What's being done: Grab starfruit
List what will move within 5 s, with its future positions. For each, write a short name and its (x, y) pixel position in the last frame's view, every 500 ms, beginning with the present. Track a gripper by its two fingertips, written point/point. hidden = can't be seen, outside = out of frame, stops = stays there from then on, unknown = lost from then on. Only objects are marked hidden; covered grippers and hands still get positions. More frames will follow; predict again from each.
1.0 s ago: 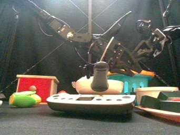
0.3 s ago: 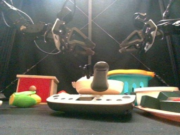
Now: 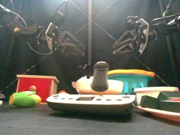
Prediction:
teal basket with orange handles: (130, 84) (130, 84) (130, 84) (131, 85) (133, 85) (135, 86) stops
left gripper: (85, 48)/(84, 55) (71, 50)/(69, 56) (57, 47)/(56, 53) (56, 47)/(55, 53) (55, 48)/(54, 54) stops
right gripper: (113, 47)/(113, 53) (103, 63)/(107, 65) (96, 74)/(105, 79) (98, 81)/(108, 83) (98, 86)/(110, 88) (98, 91)/(110, 93) (98, 94)/(109, 95) (98, 90)/(104, 92) (98, 85)/(103, 86) (98, 85)/(106, 86) (98, 89)/(107, 90)

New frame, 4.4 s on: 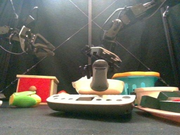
right gripper: (97, 84)/(106, 85) (98, 88)/(107, 89) (99, 92)/(108, 94) (100, 93)/(109, 94) (99, 88)/(109, 89) (99, 88)/(110, 89) (99, 93)/(111, 95) (100, 95)/(110, 97) (101, 95)/(107, 96) (100, 89)/(109, 91) (100, 87)/(111, 89)

